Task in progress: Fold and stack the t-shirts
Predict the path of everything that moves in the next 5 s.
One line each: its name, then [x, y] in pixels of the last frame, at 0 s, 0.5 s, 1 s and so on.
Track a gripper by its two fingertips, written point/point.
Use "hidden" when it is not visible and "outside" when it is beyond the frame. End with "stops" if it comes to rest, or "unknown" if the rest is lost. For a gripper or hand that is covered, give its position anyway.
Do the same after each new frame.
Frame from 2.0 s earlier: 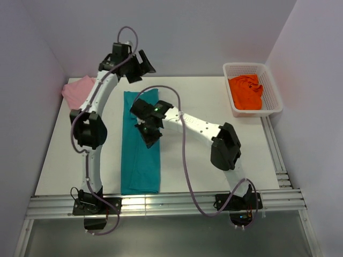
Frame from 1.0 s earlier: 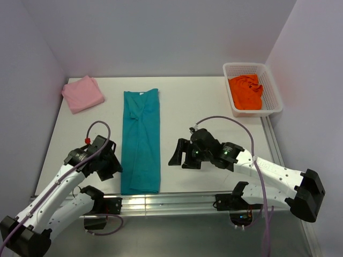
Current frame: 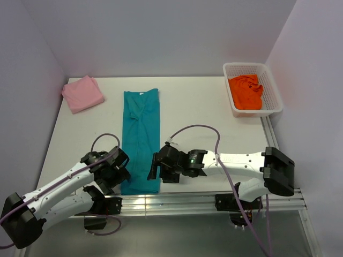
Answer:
teal t-shirt: [141, 142] [141, 142] [141, 144] [141, 144] [141, 144] [141, 141] [141, 131] [141, 127] stops
robot's left gripper: [114, 191]/[127, 181] [119, 190]/[127, 183] [123, 192]/[126, 189] [125, 192]/[127, 191] [126, 192]/[126, 192] [130, 177]/[130, 177] [127, 159]/[127, 159] [126, 139]/[126, 139] [115, 127]/[128, 117] [105, 146]/[118, 133] [112, 160]/[124, 149]
robot's right gripper: [148, 178]/[163, 181] [150, 175]/[165, 177] [152, 178]/[165, 180] [153, 189]/[160, 190] [158, 192]/[158, 192] [154, 183]/[154, 183] [159, 157]/[159, 157] [154, 137]/[154, 137] [151, 115]/[166, 120] [162, 133]/[178, 138] [151, 146]/[164, 149]

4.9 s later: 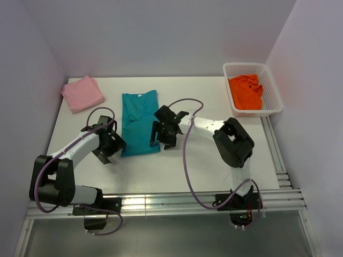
teal t-shirt: [140, 124] [141, 125] [142, 126] [146, 132] [147, 139] [145, 133] [150, 123] [150, 123] [151, 123] [142, 111] [110, 87]
robot's left gripper: [111, 161]/[123, 150] [115, 159]/[126, 149] [125, 154]/[128, 152] [128, 160]/[128, 160] [124, 159]/[124, 159] [124, 139]/[124, 139] [117, 109]/[130, 98] [119, 126]/[132, 115] [131, 122]/[138, 117] [134, 109]/[134, 109] [106, 78]/[106, 78]
robot's right gripper: [151, 145]/[164, 148] [157, 152]/[157, 152] [157, 152]/[157, 152] [165, 161]/[165, 161] [166, 160]/[166, 160] [166, 140]/[166, 140] [170, 111]/[185, 117] [184, 144]/[200, 150] [192, 150]/[208, 157] [197, 153]/[214, 160] [200, 159]/[217, 166]

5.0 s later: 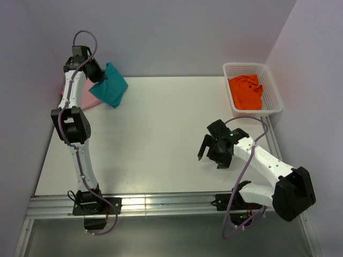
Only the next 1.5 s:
teal t-shirt: [110, 87] [88, 97] stops
robot's left gripper: [106, 78]/[106, 78] [63, 93]/[72, 80] [70, 100]/[79, 86] [112, 114]/[127, 107]
robot's right gripper: [200, 159]/[217, 166] [204, 165]/[222, 172] [201, 152]/[218, 159] [208, 120]/[226, 124]

